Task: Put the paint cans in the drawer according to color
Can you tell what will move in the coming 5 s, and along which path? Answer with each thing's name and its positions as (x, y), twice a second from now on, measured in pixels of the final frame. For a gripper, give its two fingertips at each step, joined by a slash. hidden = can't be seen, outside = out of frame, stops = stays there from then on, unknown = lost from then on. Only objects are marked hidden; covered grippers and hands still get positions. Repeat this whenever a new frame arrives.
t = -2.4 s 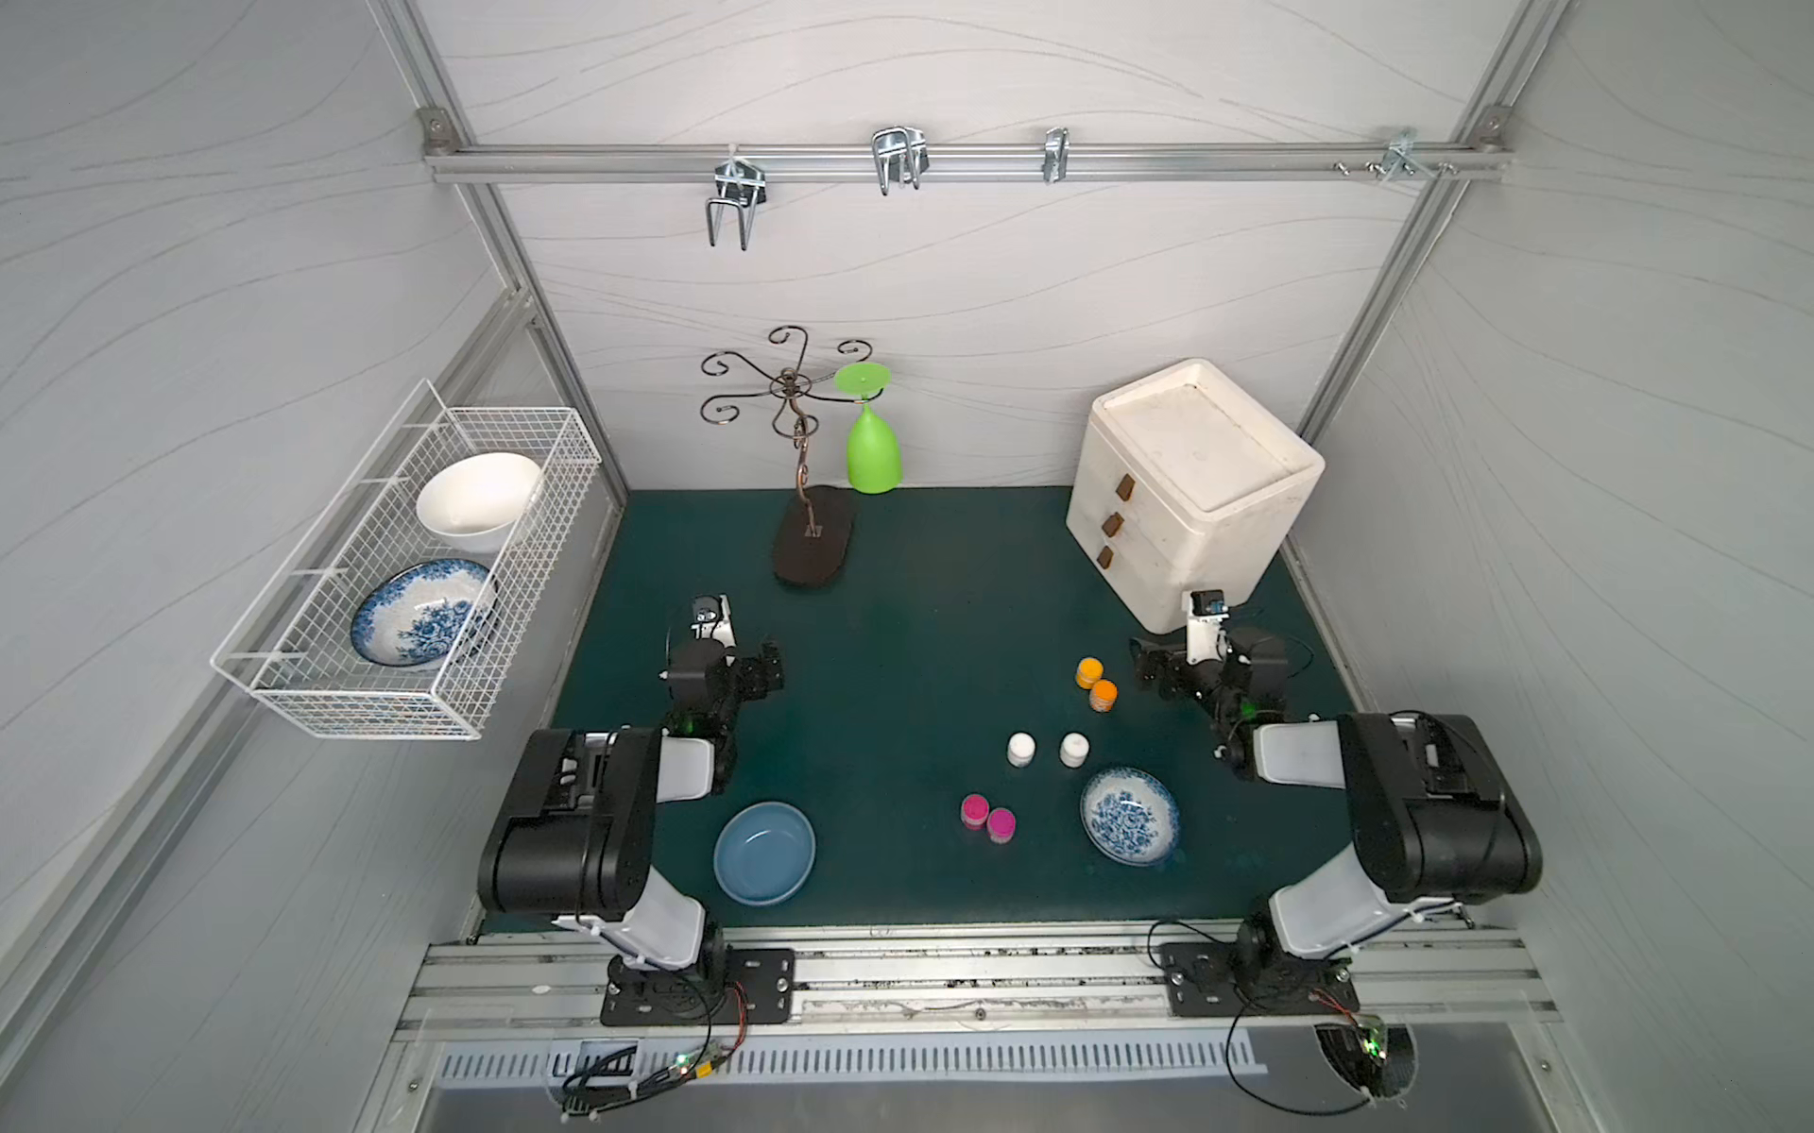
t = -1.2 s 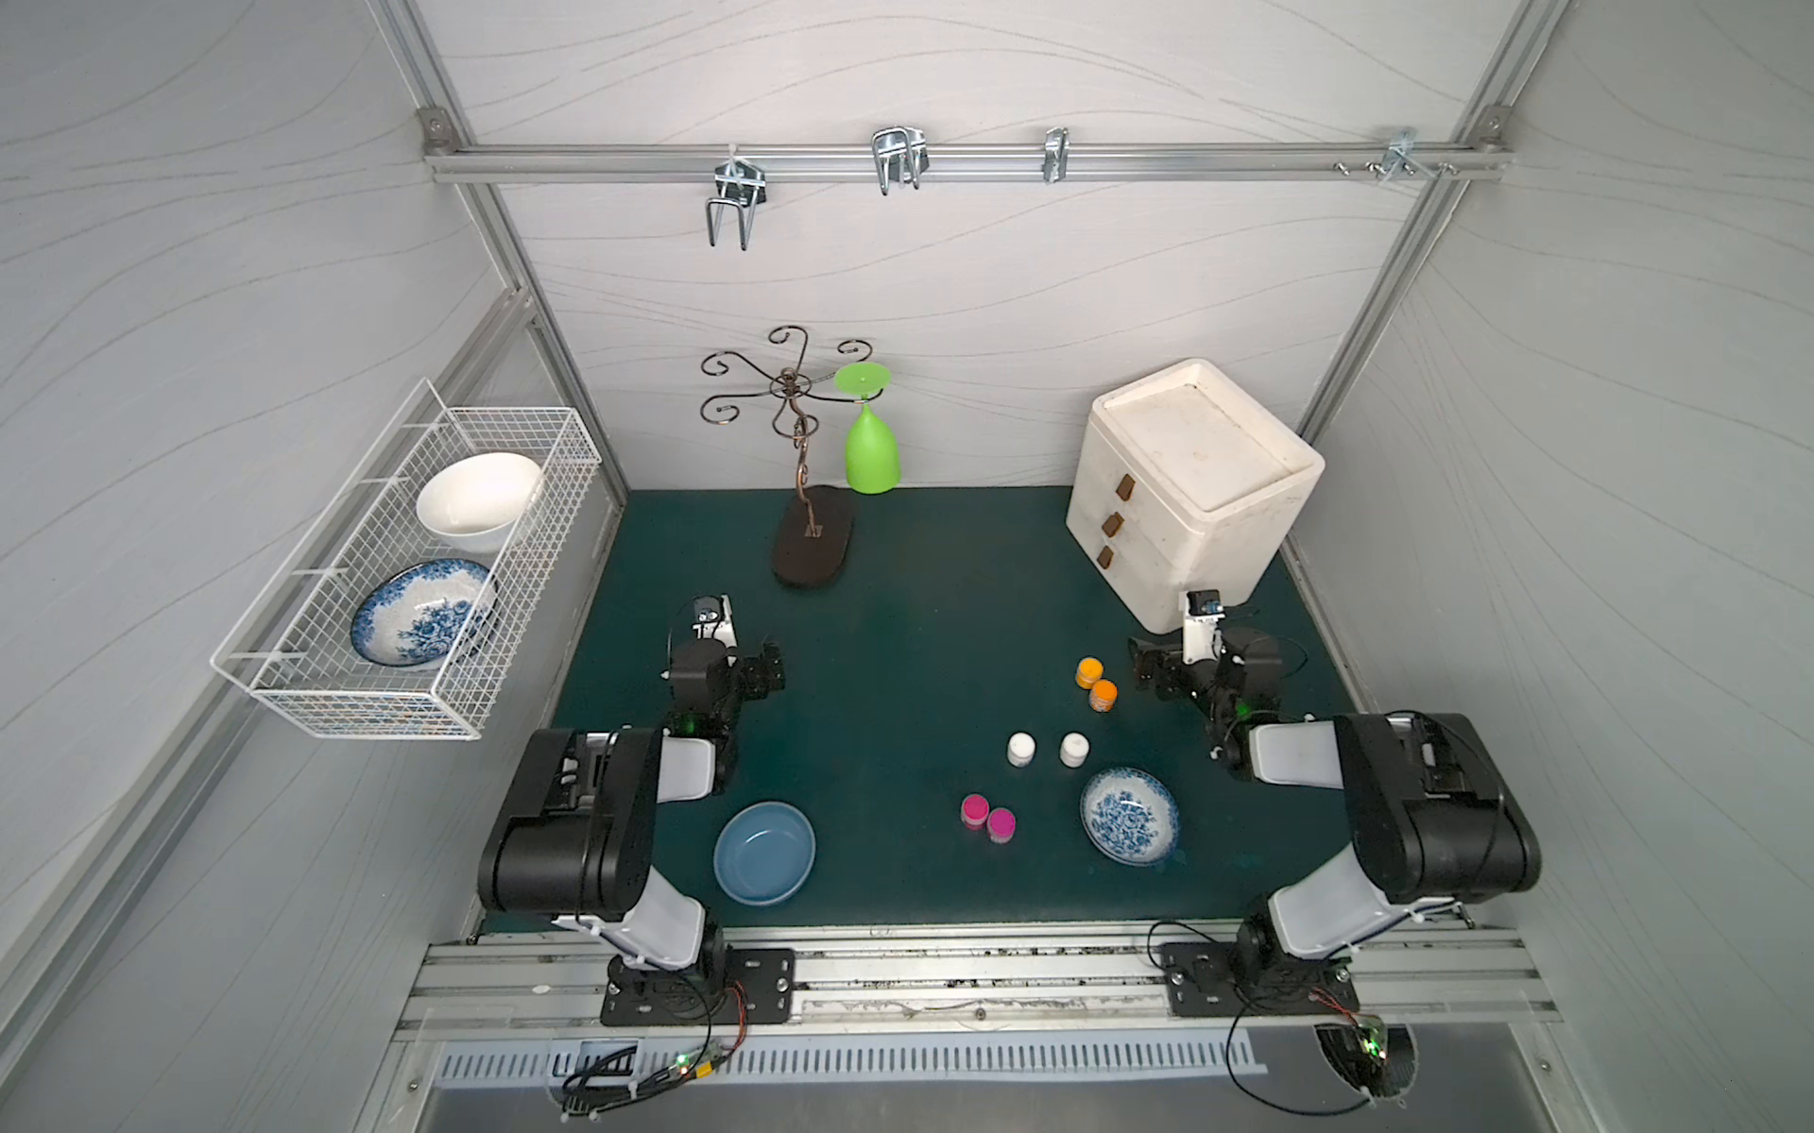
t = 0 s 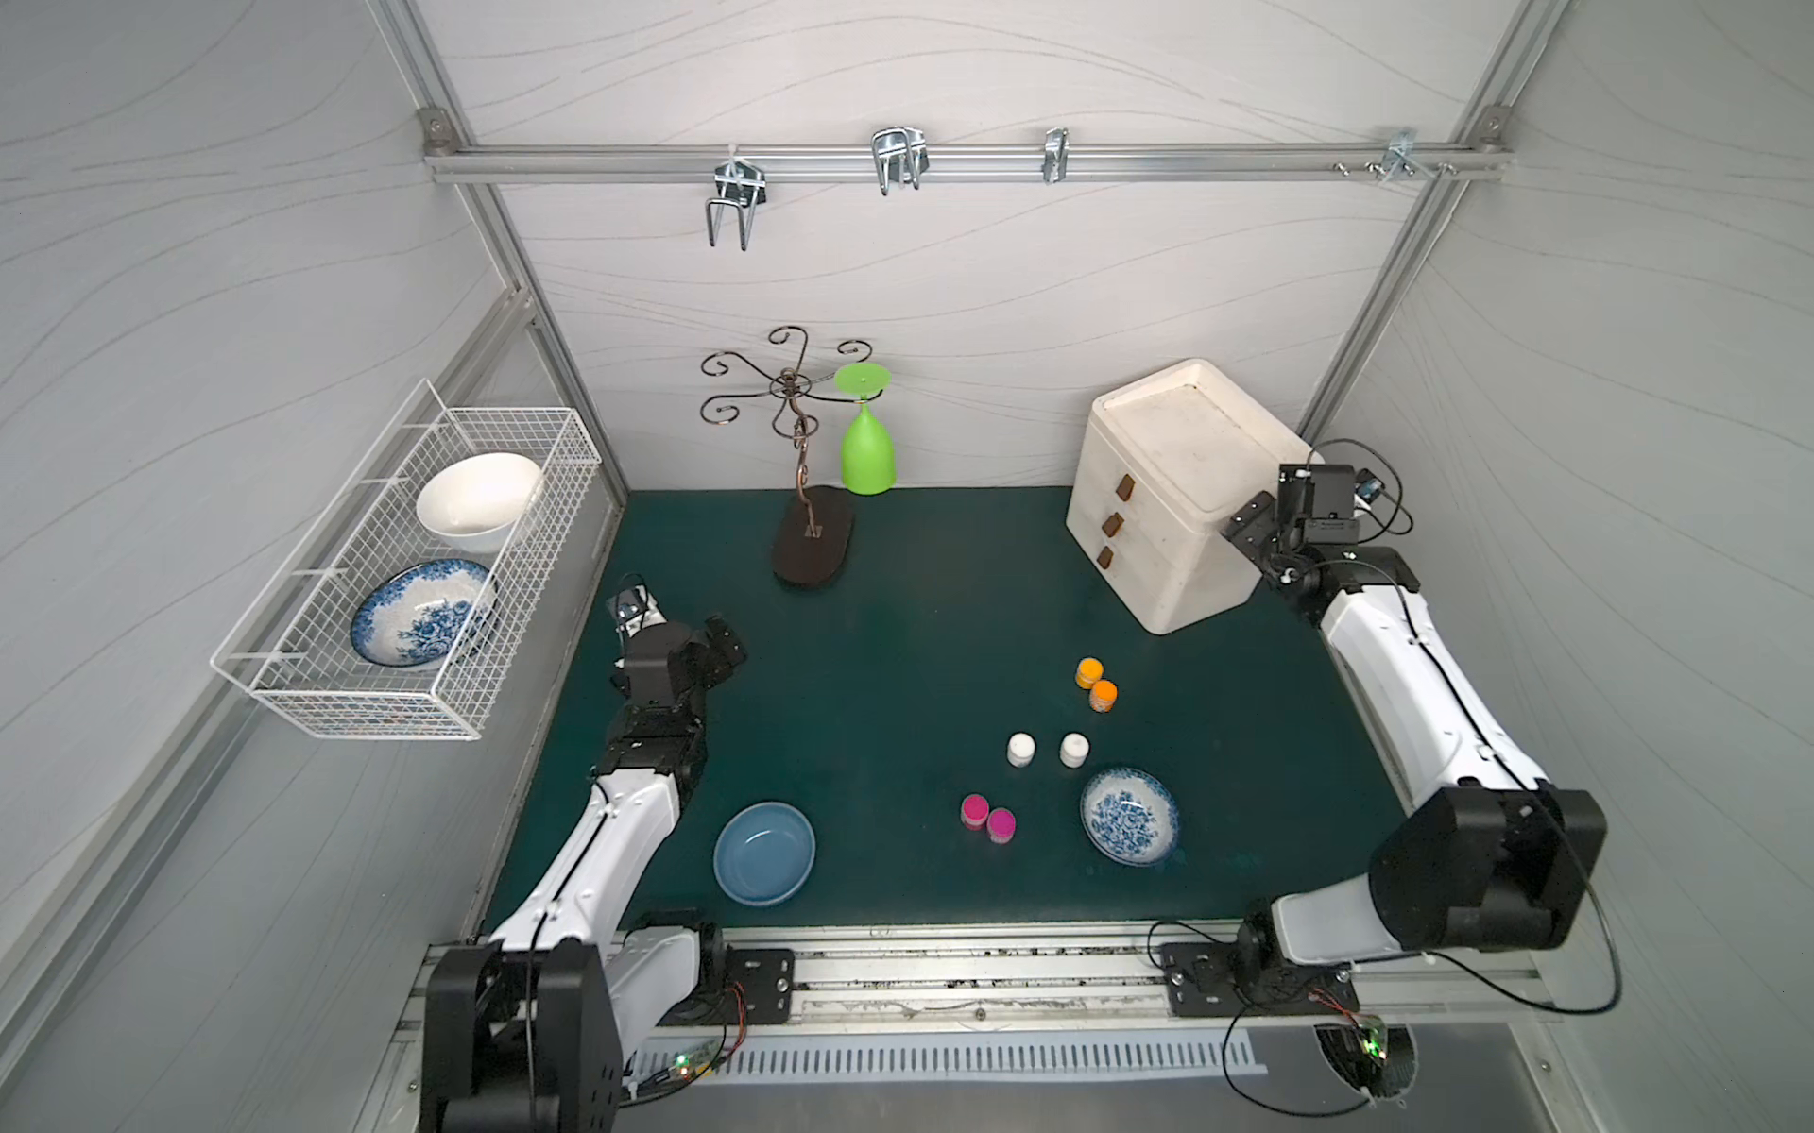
white three-drawer cabinet: (1188, 493) (1188, 493) (1188, 493) (1186, 494) (1178, 501) (1166, 520) (1125, 551) (1058, 562) (992, 572) (944, 592) (918, 598)
robot's left gripper: (650, 652)/(716, 616) (713, 654)/(766, 622) (751, 667)/(800, 635) (776, 678)/(824, 650) (777, 678)/(825, 651) (780, 681)/(828, 654) (785, 671)/(835, 646) (833, 588)/(884, 567) (844, 543)/(896, 530) (814, 538)/(832, 533) (785, 536)/(798, 532)
robot's right gripper: (1246, 518)/(1297, 566) (1263, 504)/(1299, 541) (1256, 483)/(1291, 515) (1263, 480)/(1291, 500) (1293, 480)/(1302, 485) (1296, 502)/(1307, 509) (1237, 494)/(1249, 499) (1136, 470)/(1149, 472) (1055, 477)/(1067, 477) (978, 478)/(1009, 476) (972, 520)/(1023, 504)

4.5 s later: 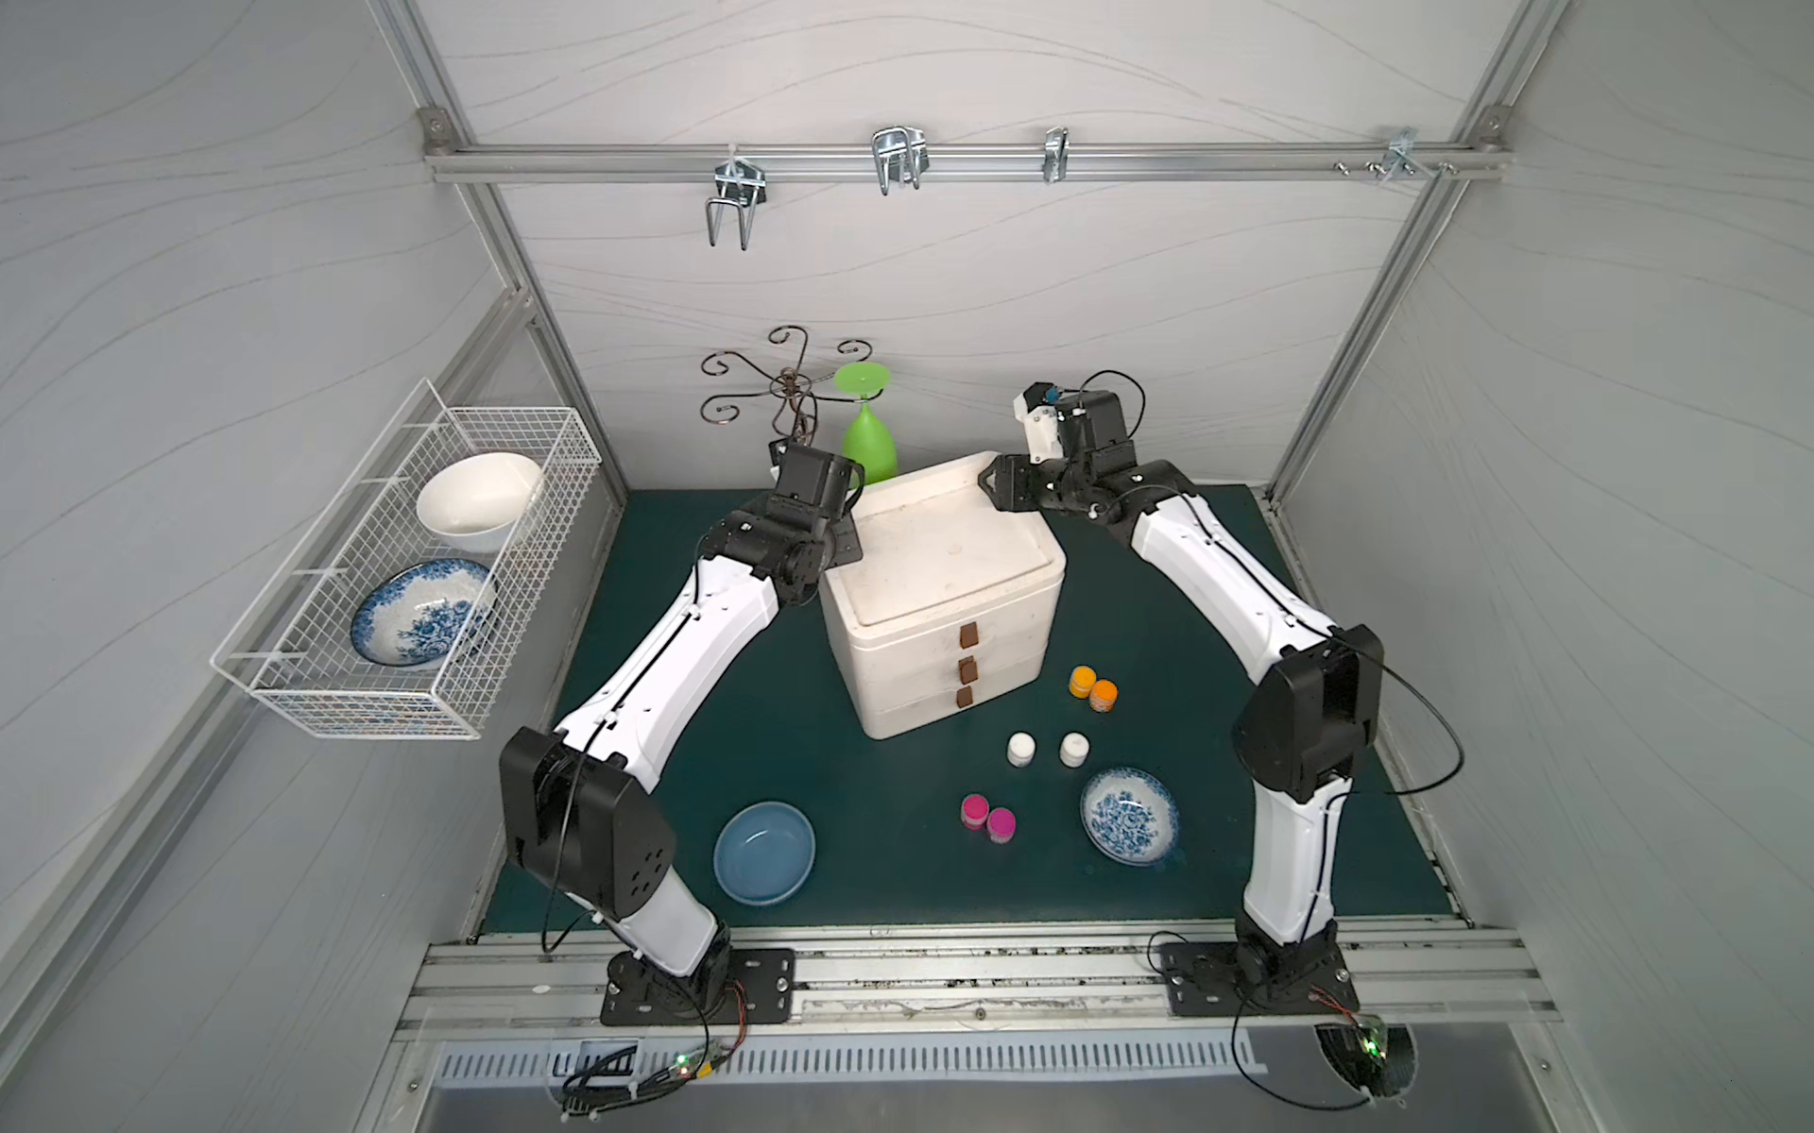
white three-drawer cabinet: (944, 592) (918, 598) (887, 578) (888, 579) (893, 585) stops
robot's left gripper: (814, 538)/(832, 533) (785, 536)/(798, 532) (752, 537)/(764, 531) (747, 538)/(759, 532) (768, 532)/(781, 528) stops
robot's right gripper: (978, 478)/(1009, 476) (972, 521)/(1023, 504) (980, 655)/(1010, 644) (940, 665)/(963, 654) (933, 650)/(957, 639) (927, 663)/(946, 653) (908, 650)/(927, 639) (910, 644)/(924, 637) (898, 642)/(907, 638) (904, 642)/(906, 641) (926, 686)/(927, 685)

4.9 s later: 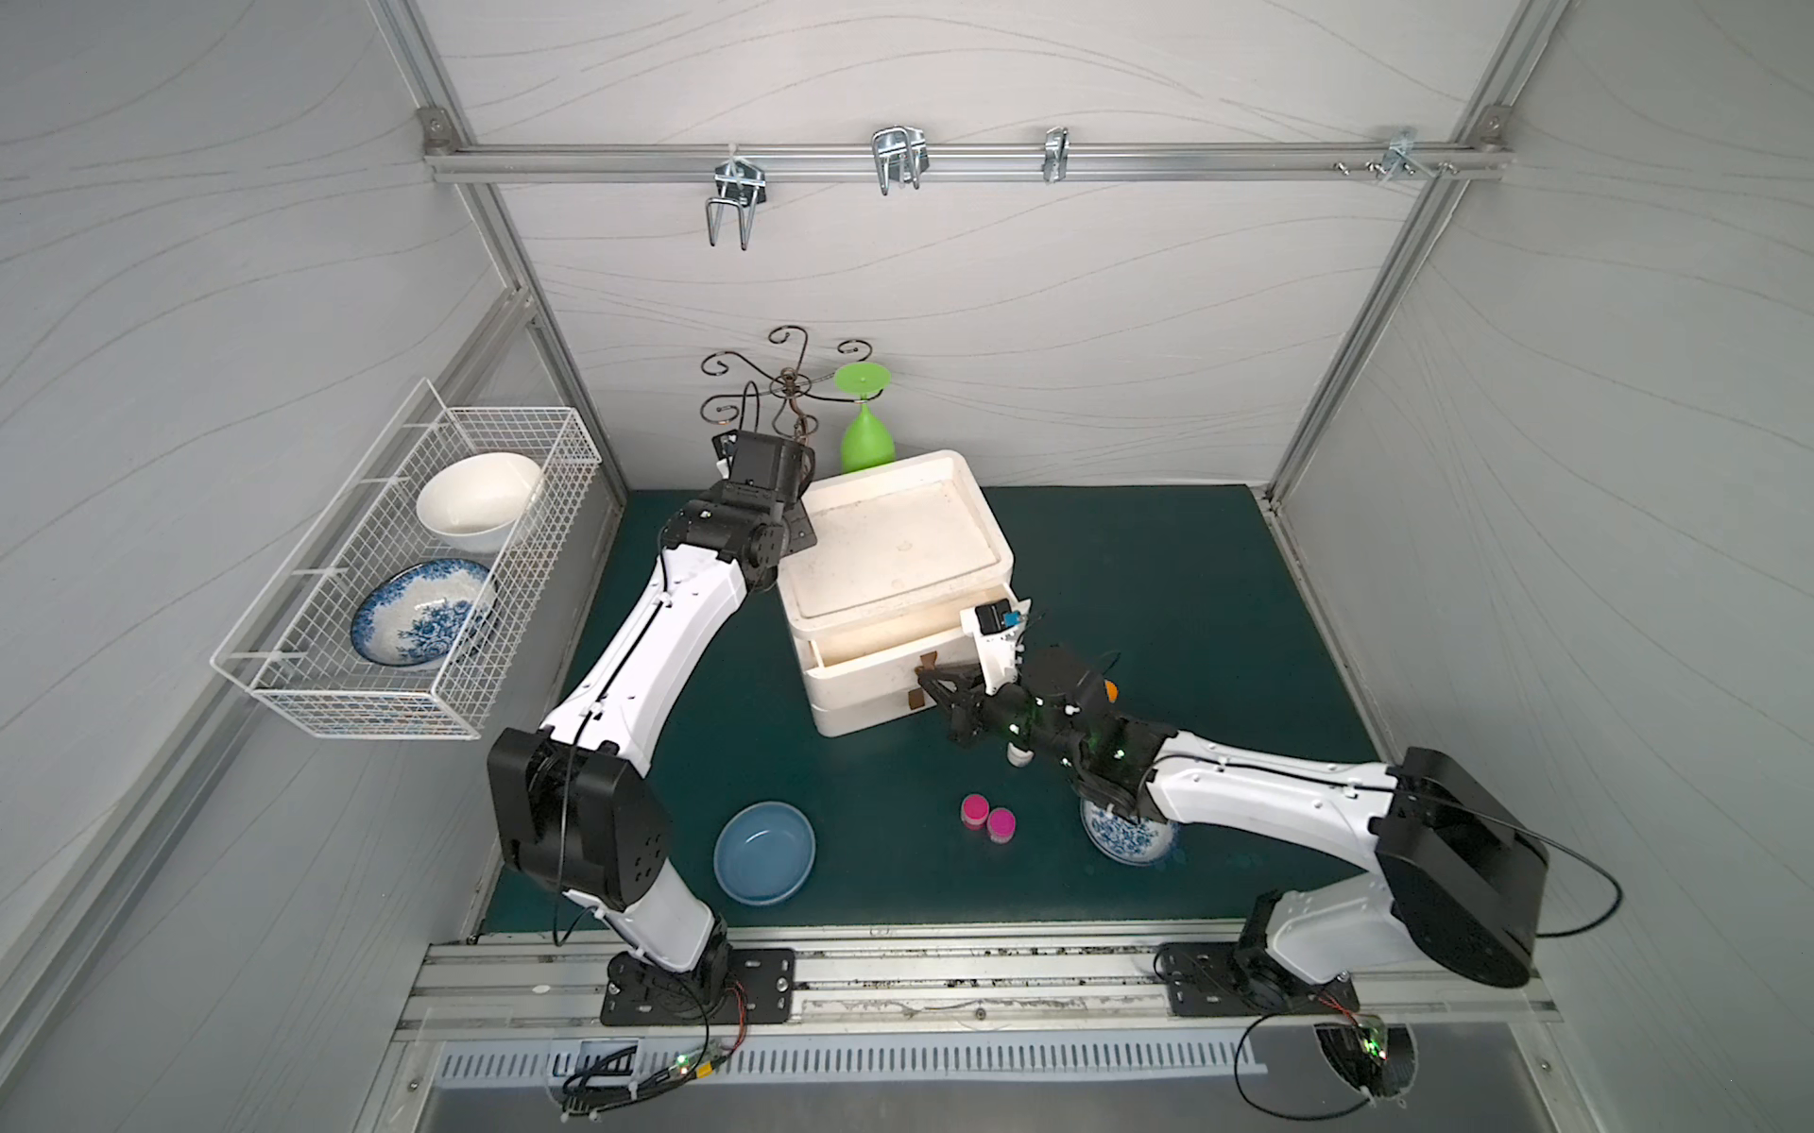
robot's left gripper: (767, 532)/(780, 527) (766, 532)/(780, 527) (765, 532)/(779, 527) (765, 532)/(778, 527) (757, 536)/(775, 528) (752, 509)/(816, 493) (855, 577)/(903, 636) (873, 584)/(920, 645) (869, 581)/(921, 640) (808, 559)/(880, 607) (734, 555)/(823, 586)
robot's right gripper: (921, 678)/(922, 677) (939, 711)/(941, 710) (945, 721)/(946, 720) (982, 754)/(1002, 744) (1148, 669)/(1188, 679) (1107, 693)/(1151, 699) (1087, 698)/(1124, 698) (1090, 697)/(1112, 696) (1106, 700)/(1128, 699) (1065, 631)/(1092, 622) (914, 688)/(937, 671)

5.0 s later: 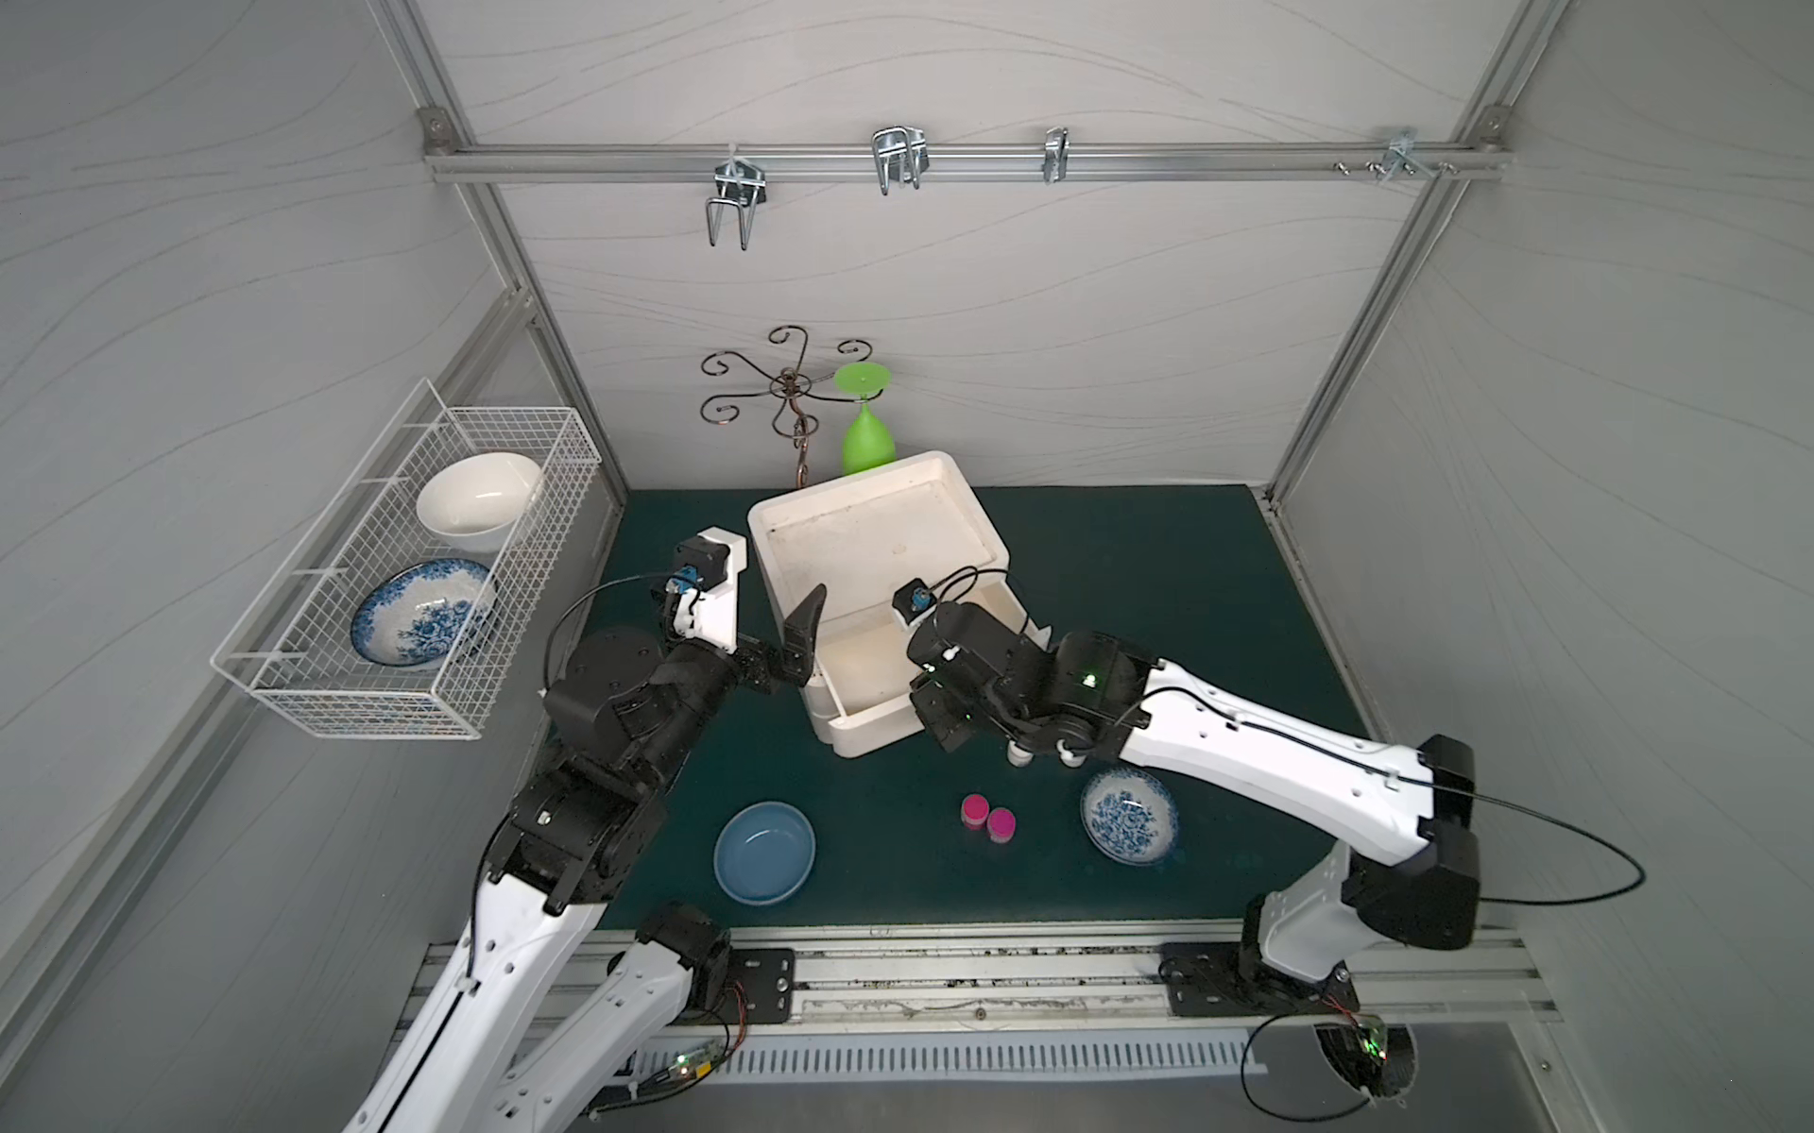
orange paint can: hidden hidden hidden (1080, 677) hidden (1080, 677) (1080, 677) (1080, 677) (1056, 630) (1029, 575) hidden
robot's right gripper: (919, 687)/(943, 670) (870, 692)/(889, 670) (891, 683)/(899, 658) (867, 691)/(871, 656) (888, 684)/(898, 640) (1116, 620)/(1174, 609) (1074, 660)/(1124, 657) (1063, 676)/(1091, 673) (1083, 629)/(1105, 624) (985, 614)/(994, 583) (938, 654)/(932, 625)

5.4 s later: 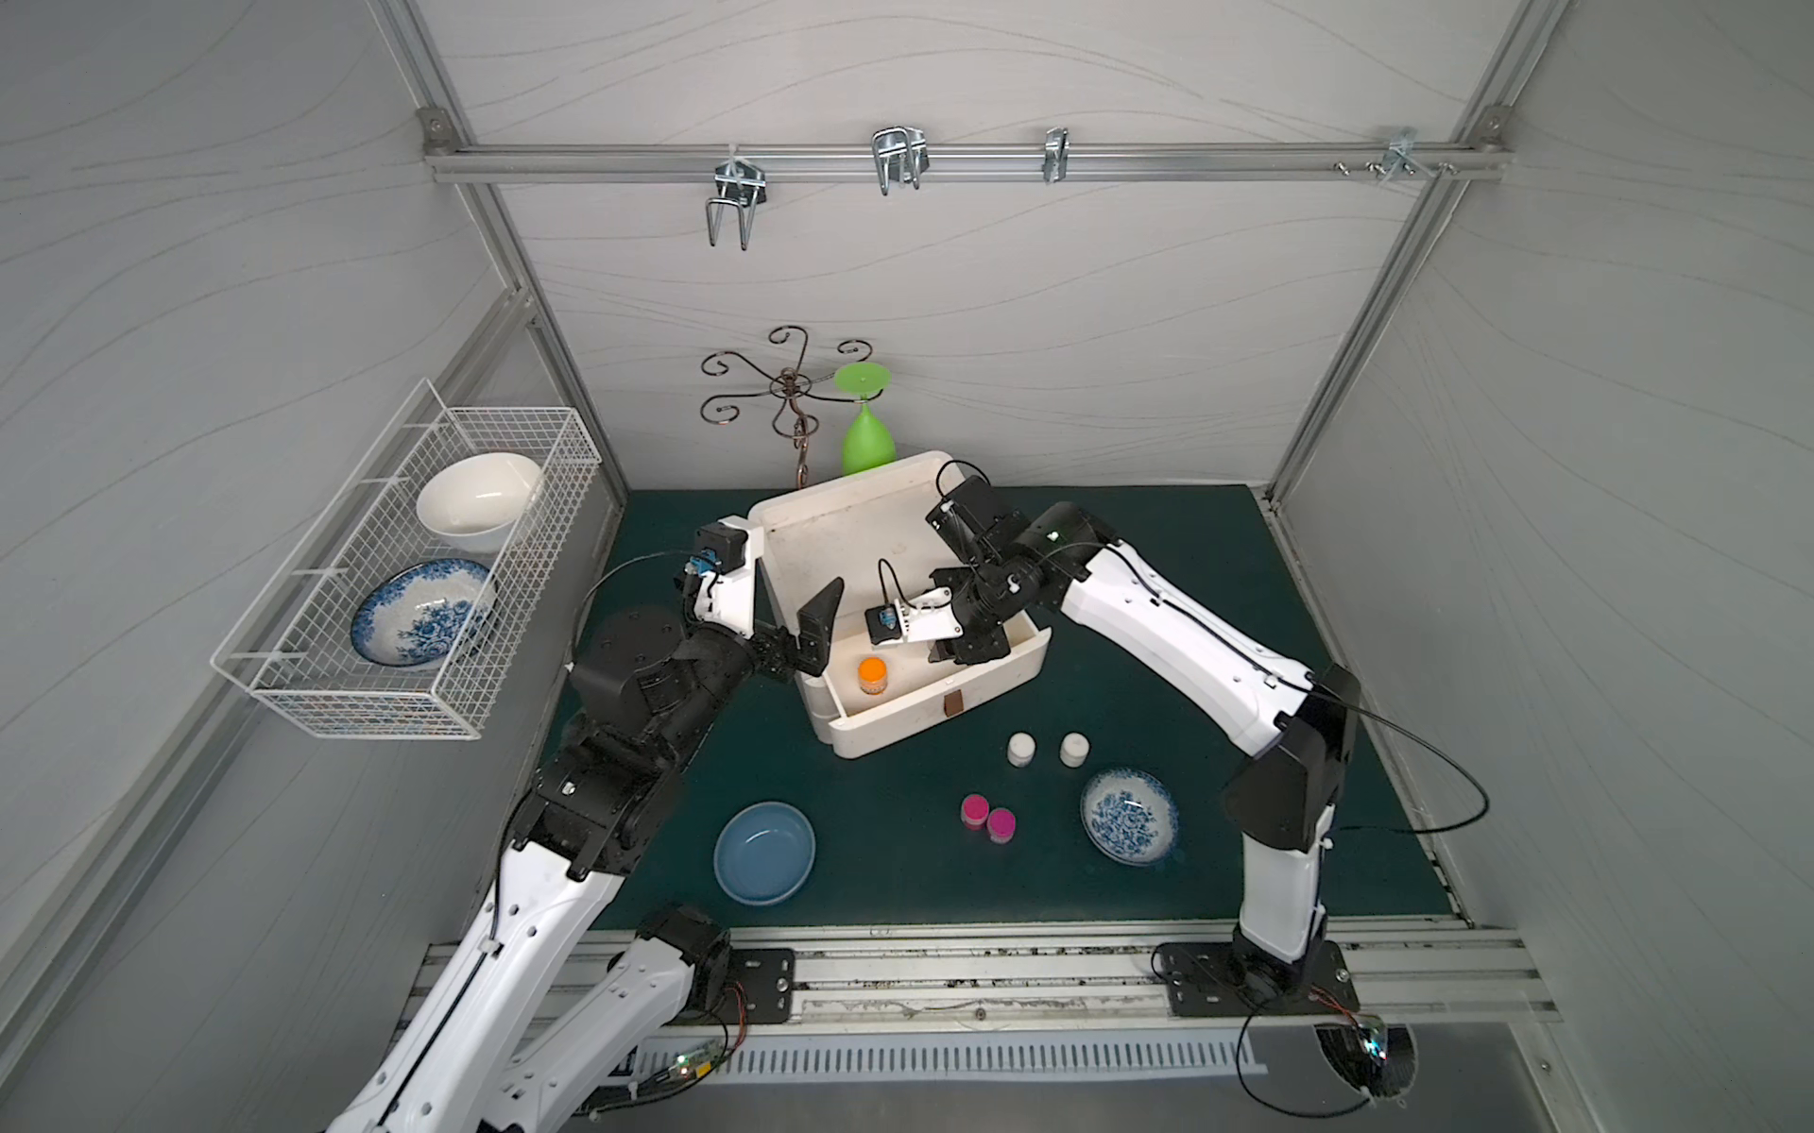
orange paint can: (873, 674) (872, 675) (870, 677) (870, 677) (870, 677) (854, 681) (840, 684) (836, 674) (828, 660) hidden hidden
orange paint can: hidden hidden (936, 659) (938, 657) (938, 657) (923, 671) (911, 680) (907, 672) (898, 666) hidden hidden
robot's left gripper: (759, 551)/(843, 582) (760, 551)/(843, 583) (761, 551)/(844, 580) (733, 547)/(818, 552) (731, 566)/(784, 557) (757, 558)/(784, 553) (759, 555)/(774, 551) (761, 555)/(776, 551) (769, 557)/(783, 553) stops
robot's right gripper: (932, 657)/(925, 632) (935, 676)/(922, 641) (942, 659)/(926, 605) (978, 675)/(1014, 587) (981, 723)/(1052, 677) (934, 747)/(1006, 705) (897, 765)/(967, 727) (819, 755)/(893, 716) (806, 699)/(878, 665) (827, 698)/(893, 656) (932, 714)/(992, 676)

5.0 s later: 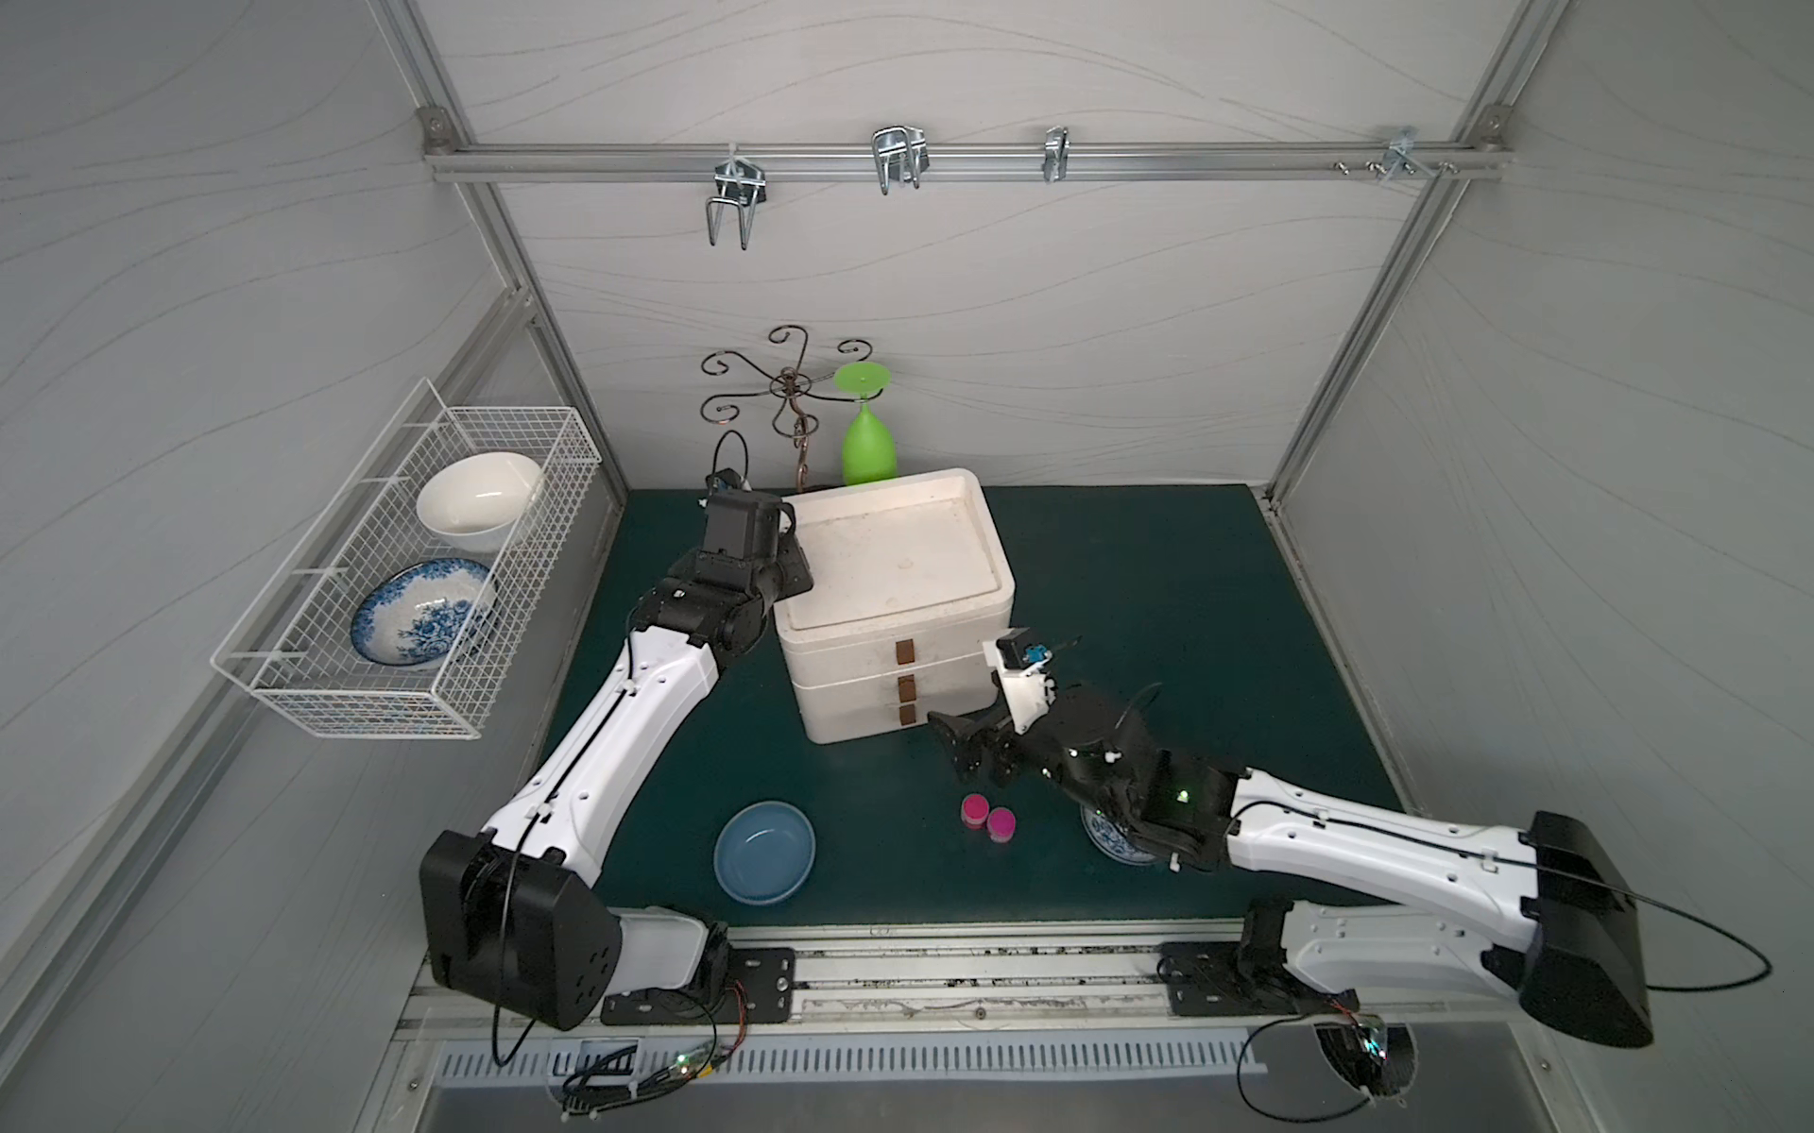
white three-drawer cabinet: (893, 603) (893, 603) (893, 603) (893, 603) (893, 603) (896, 604) (904, 611) (912, 613) (925, 602) (936, 592) (947, 583)
robot's left gripper: (776, 561)/(790, 556) (776, 561)/(790, 556) (776, 561)/(790, 556) (777, 561)/(791, 556) (777, 561)/(791, 556) (777, 561)/(791, 555) (787, 562)/(802, 557) (787, 561)/(802, 557) (807, 541)/(821, 536) (821, 518)/(835, 514) (823, 514)/(841, 507)
robot's right gripper: (932, 714)/(992, 676) (944, 717)/(978, 703) (909, 700)/(938, 698) (892, 690)/(914, 690) (905, 685)/(907, 685) (918, 694)/(920, 694) (927, 730)/(928, 730) (931, 760)/(932, 760) (947, 750)/(948, 750) (957, 745)/(959, 745) (969, 762)/(993, 757)

